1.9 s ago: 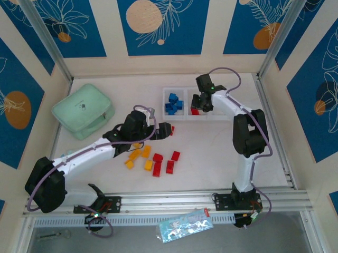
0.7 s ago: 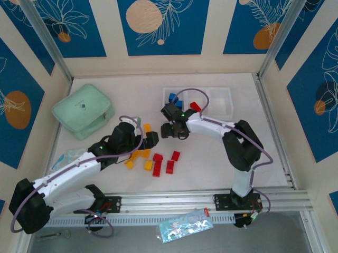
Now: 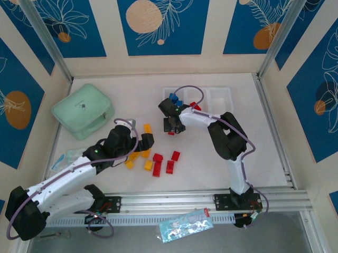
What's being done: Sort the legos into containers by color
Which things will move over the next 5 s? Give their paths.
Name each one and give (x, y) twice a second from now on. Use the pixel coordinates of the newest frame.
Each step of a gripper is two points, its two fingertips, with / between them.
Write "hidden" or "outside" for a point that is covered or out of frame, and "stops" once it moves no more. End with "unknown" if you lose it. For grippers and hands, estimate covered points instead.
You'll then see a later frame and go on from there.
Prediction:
small red lego brick: (172, 131) (175, 131) (182, 123) (192, 108) (199, 100) (200, 101) hidden (201, 101) stops
robot's left gripper: (134, 139)/(151, 137) (134, 140)/(151, 138) (140, 141)/(156, 140) (150, 136)/(166, 135) (152, 133)/(168, 132) (151, 131)/(167, 130) (140, 138)/(157, 137) (135, 145)/(151, 143) (135, 146)/(152, 144) (136, 146)/(153, 144) (140, 143)/(157, 141)
robot's right gripper: (169, 128)/(178, 128) (172, 130)/(177, 130) (185, 118)/(189, 118) (196, 100)/(201, 101) (195, 98)/(202, 98) (189, 102)/(198, 102) (180, 136)/(190, 135) (173, 152)/(185, 152) (174, 155)/(184, 155) (177, 155)/(183, 155) (185, 139)/(190, 140)

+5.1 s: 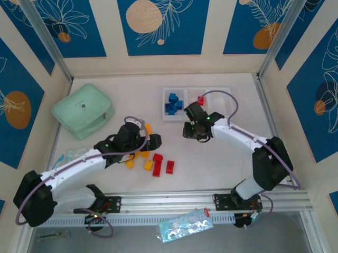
long red lego brick: (170, 167) (170, 167) (170, 167) (170, 167) (170, 167) (170, 167) (171, 167) (173, 166) (182, 147) (189, 129) hidden
robot's left gripper: (143, 141)/(159, 140) (150, 134)/(166, 133) (151, 133)/(167, 132) (150, 131)/(165, 130) (143, 140)/(159, 139) (134, 149)/(150, 146) (130, 151)/(146, 148) (130, 151)/(146, 148) (134, 148)/(150, 145) (143, 138)/(159, 136) (148, 134)/(164, 132)
robot's right gripper: (188, 134)/(193, 134) (193, 111)/(198, 111) (192, 104)/(201, 105) (189, 107)/(200, 108) (179, 136)/(192, 134) (171, 161)/(185, 158) (167, 168)/(179, 165) (172, 166)/(178, 165) (179, 150)/(185, 150) (192, 114)/(197, 114) (194, 102)/(201, 103)

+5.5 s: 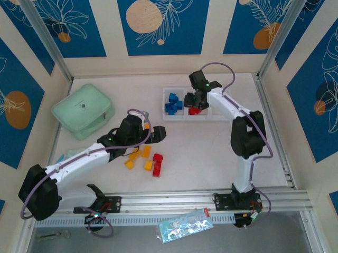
small red lego brick: (158, 158) hidden hidden hidden hidden hidden hidden hidden (194, 104) hidden (194, 103)
robot's left gripper: (148, 133)/(164, 131) (139, 138)/(155, 137) (127, 146)/(143, 144) (123, 149)/(140, 146) (123, 149)/(140, 146) (124, 149)/(140, 146) (133, 145)/(149, 142) (142, 136)/(159, 134) (144, 134)/(160, 132) (141, 134)/(157, 132) (129, 145)/(145, 143)
robot's right gripper: (189, 105)/(199, 105) (176, 131)/(188, 130) (158, 155)/(171, 151) (156, 163)/(168, 157) (159, 156)/(166, 153) (162, 152)/(167, 150) (184, 126)/(190, 126) (194, 102)/(199, 102) (191, 100)/(200, 100) (182, 114)/(193, 113) (165, 152)/(179, 147)

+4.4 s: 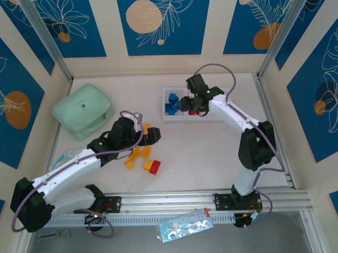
long red lego brick: (155, 168) (155, 168) (155, 168) (155, 168) (156, 167) (158, 166) (161, 165) hidden hidden (201, 103) (201, 103)
robot's left gripper: (142, 134)/(158, 132) (131, 143)/(148, 141) (124, 149)/(141, 146) (120, 151)/(137, 147) (119, 152)/(136, 148) (120, 152)/(137, 148) (122, 152)/(139, 148) (135, 146)/(151, 143) (146, 138)/(162, 135) (148, 134)/(164, 132) (143, 134)/(159, 133)
robot's right gripper: (185, 107)/(195, 107) (169, 144)/(182, 141) (157, 166)/(170, 160) (152, 169)/(166, 164) (150, 168)/(164, 163) (156, 167)/(165, 164) (161, 165)/(166, 163) (184, 133)/(189, 132) (196, 102)/(201, 102) (192, 98)/(203, 98) (184, 110)/(196, 109)

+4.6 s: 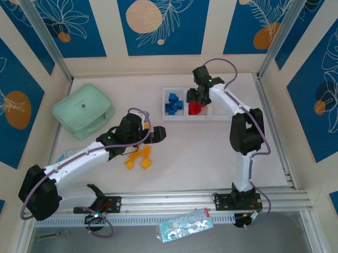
long yellow lego brick: (147, 129) (147, 129) (147, 129) hidden hidden hidden hidden hidden hidden (216, 108) hidden
robot's left gripper: (148, 134)/(164, 132) (140, 137)/(156, 135) (124, 147)/(141, 144) (116, 150)/(133, 146) (112, 151)/(130, 146) (113, 151)/(130, 146) (124, 147)/(141, 143) (143, 141)/(159, 138) (150, 135)/(166, 133) (149, 133)/(165, 132) (136, 139)/(153, 137)
robot's right gripper: (191, 100)/(202, 100) (182, 115)/(193, 114) (161, 145)/(174, 141) (145, 140)/(158, 135) (146, 134)/(156, 130) (149, 132)/(154, 130) (165, 125)/(170, 123) (203, 114)/(209, 114) (213, 104)/(219, 106) (213, 102)/(222, 105) (185, 119)/(196, 119)

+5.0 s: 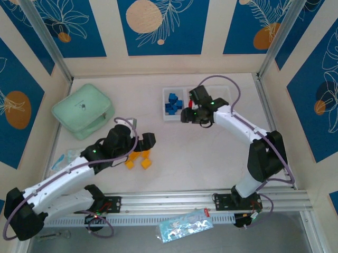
robot's left gripper: (136, 138)/(153, 137) (119, 148)/(137, 145) (112, 152)/(129, 148) (111, 153)/(128, 148) (112, 153)/(129, 148) (123, 149)/(141, 146) (142, 142)/(158, 140) (151, 133)/(167, 132) (154, 131)/(171, 130) (145, 132)/(162, 132) (129, 144)/(145, 142)
robot's right gripper: (185, 119)/(196, 119) (154, 142)/(167, 139) (136, 144)/(148, 139) (135, 142)/(143, 137) (138, 139)/(143, 137) (167, 123)/(172, 122) (211, 107)/(216, 108) (218, 96)/(223, 97) (217, 91)/(224, 93) (194, 100)/(204, 101) (165, 137)/(176, 135)

